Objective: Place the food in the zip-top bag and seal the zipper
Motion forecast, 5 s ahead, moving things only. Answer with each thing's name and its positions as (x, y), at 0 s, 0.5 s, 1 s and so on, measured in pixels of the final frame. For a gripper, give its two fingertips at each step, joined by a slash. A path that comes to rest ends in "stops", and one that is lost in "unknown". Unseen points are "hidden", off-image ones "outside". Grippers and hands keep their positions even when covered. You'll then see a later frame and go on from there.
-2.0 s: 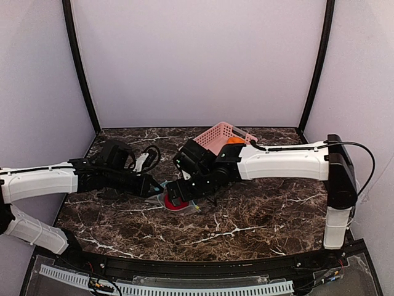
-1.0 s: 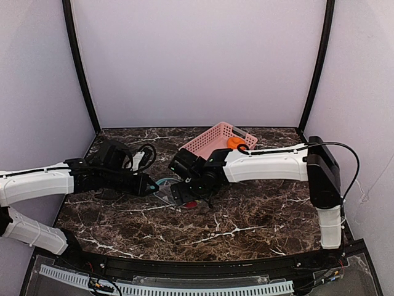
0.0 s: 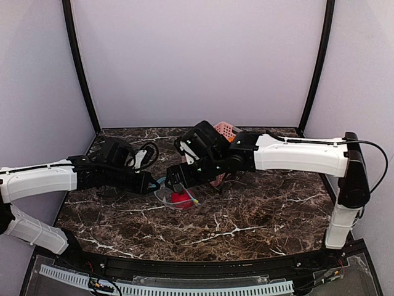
orange fruit: (236, 144) hidden (236, 145) (236, 145) (236, 146) (235, 146) (234, 146) (235, 135) (222, 127) (197, 154) (176, 182)
right gripper: (173, 191)/(166, 183) (205, 171)/(200, 164) (220, 154)/(217, 146) (225, 149)/(233, 144) (227, 149)/(241, 146) (225, 150)/(243, 148) (225, 148)/(241, 146) (227, 138)/(242, 136) (217, 134)/(218, 127) (194, 162)/(190, 154) (173, 191)/(170, 183)

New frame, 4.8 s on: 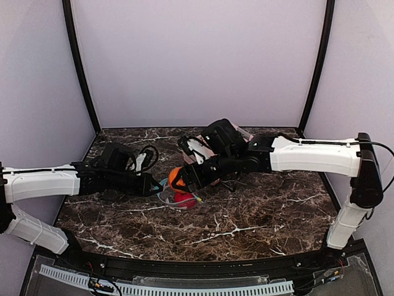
orange fruit: (179, 179) (172, 186) hidden (174, 195) (173, 194) (173, 195) (173, 195) (172, 194) (170, 195) (169, 196) (168, 199)
left gripper: (163, 190)/(163, 187) (162, 193)/(162, 191) (161, 194)/(161, 192) (160, 194)/(160, 191) (161, 193)/(161, 191) (161, 193)/(161, 191) (160, 192)/(160, 190) (160, 192)/(160, 189) (160, 190)/(160, 187) (161, 191)/(161, 188) (163, 198)/(163, 196)
right gripper: (176, 188)/(173, 179) (169, 197)/(164, 188) (168, 201)/(162, 191) (171, 198)/(165, 190) (188, 202)/(182, 195) (191, 205)/(186, 197) (190, 205)/(186, 199) (188, 204)/(185, 200) (188, 203)/(185, 200) stops

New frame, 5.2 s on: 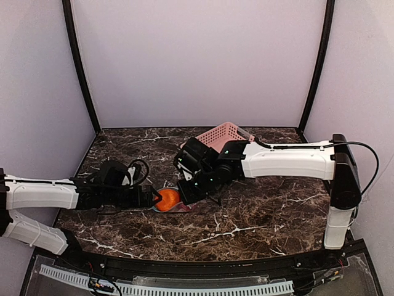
red apple: (187, 200) (191, 199) (186, 203) (187, 203) (189, 202) (190, 211) (192, 212) (187, 212) (183, 212) (184, 214) (186, 215)
orange fruit: (167, 200) (172, 200) (167, 203) (167, 202) (169, 200) (173, 198) (180, 199) (171, 199) (165, 200) (166, 202) (167, 204)
clear zip-top bag with blue zipper: (175, 200) (180, 200) (174, 202) (175, 203) (178, 202) (181, 205) (186, 206) (178, 206) (173, 205) (174, 208) (175, 209)
left gripper: (162, 199)/(162, 197) (163, 203)/(162, 200) (161, 187)/(161, 185) (171, 196)/(170, 193) (170, 203)/(169, 201) (170, 203)/(169, 200) (172, 204)/(171, 201) (163, 202)/(162, 199) (156, 204)/(156, 202) stops
right gripper: (184, 204)/(182, 201) (183, 204)/(181, 200) (184, 203)/(182, 200) (184, 203)/(182, 200) (183, 203)/(181, 200) (176, 206)/(174, 203) (172, 205)/(170, 203) (177, 206)/(175, 203) (179, 206)/(178, 203) (177, 208)/(170, 201) (171, 211)/(163, 202)

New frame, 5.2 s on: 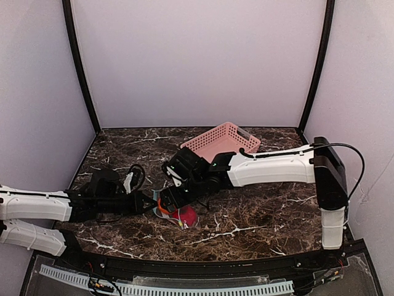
red apple: (187, 216) (190, 215) (185, 212) (182, 210) (181, 209) (181, 209) (180, 209) (176, 211) (168, 217) (166, 219) (166, 219)
orange fruit: (168, 204) (171, 201) (168, 199) (166, 197) (164, 197) (164, 197) (164, 197) (160, 198) (153, 202) stops
clear zip-top bag with blue zipper: (176, 210) (179, 208) (175, 205) (172, 202) (172, 202) (172, 202) (171, 202) (166, 203) (160, 208) stops
left gripper: (158, 205)/(157, 202) (160, 205)/(159, 202) (157, 200)/(157, 198) (156, 197)/(155, 195) (155, 197)/(154, 195) (155, 197)/(154, 195) (155, 197)/(154, 195) (150, 199)/(149, 197) (143, 203)/(143, 200) stops
right gripper: (168, 213)/(161, 203) (172, 216)/(166, 203) (176, 203)/(168, 194) (187, 222)/(180, 214) (188, 226)/(182, 217) (188, 227)/(182, 216) (186, 226)/(181, 215) (188, 225)/(183, 215) (181, 234)/(175, 226) (178, 242)/(172, 234) (176, 233)/(169, 225)

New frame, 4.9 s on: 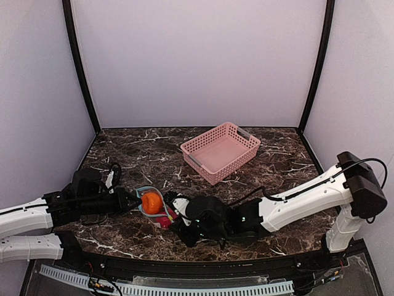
red apple: (166, 219) (166, 218) (167, 222) (172, 225) (173, 226) (173, 226) (174, 226) (176, 226) stops
orange fruit: (151, 202) (151, 202) (155, 207) (156, 212) (158, 213) hidden hidden hidden (156, 221) stops
clear zip-top bag with blue zipper: (158, 208) (158, 208) (160, 212) (163, 216) (165, 218) (166, 220) (166, 220) stops
left gripper: (142, 202)/(141, 200) (142, 202)/(141, 200) (143, 185)/(143, 181) (157, 205)/(156, 185) (176, 219)/(178, 204) (181, 222)/(183, 210) (183, 221)/(184, 213) (185, 221)/(185, 215) (186, 221)/(186, 216) (187, 219)/(186, 215) (186, 214)/(186, 211)
right gripper: (175, 234)/(169, 226) (176, 226)/(172, 220) (176, 215)/(174, 212) (183, 222)/(182, 219) (184, 222)/(183, 219) (186, 223)/(185, 219) (187, 222)/(186, 219) (190, 222)/(188, 218) (191, 220)/(190, 217) (192, 219)/(191, 216) (191, 218)/(193, 213)

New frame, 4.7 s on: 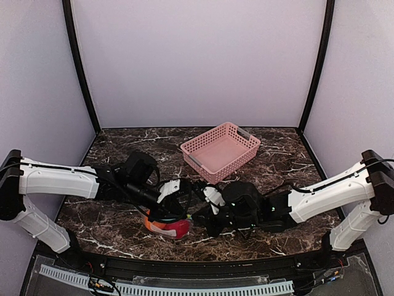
red apple: (178, 228) (178, 226) (178, 225) (179, 225) (180, 226) (180, 226) (181, 226) (182, 225) (183, 224) (187, 222) (190, 219)
orange fruit: (156, 221) (156, 224) (156, 226) (157, 227) (158, 227) (158, 227) (159, 227) (160, 226) (161, 226) (163, 225) (166, 224)
clear zip-top bag with blue zipper: (167, 224) (165, 222) (164, 222) (165, 223) (166, 223) (167, 223) (168, 222) (168, 221) (169, 221) (173, 219) (176, 218)
left gripper: (187, 218)/(187, 215) (186, 211)/(185, 208) (185, 208)/(184, 205) (186, 209)/(185, 206) (187, 210)/(186, 207) (188, 211)/(187, 208) (189, 210)/(188, 207) (189, 208)/(189, 205) (190, 207)/(190, 204) (187, 207)/(187, 204) (184, 207)/(183, 204)
right gripper: (193, 219)/(191, 216) (190, 217)/(195, 210) (188, 217)/(195, 208) (187, 216)/(192, 209) (187, 214)/(192, 209) (188, 214)/(190, 210) (189, 213)/(190, 210) (189, 212)/(191, 209) (190, 212)/(191, 208) (194, 209)/(195, 206) (198, 207)/(199, 204)

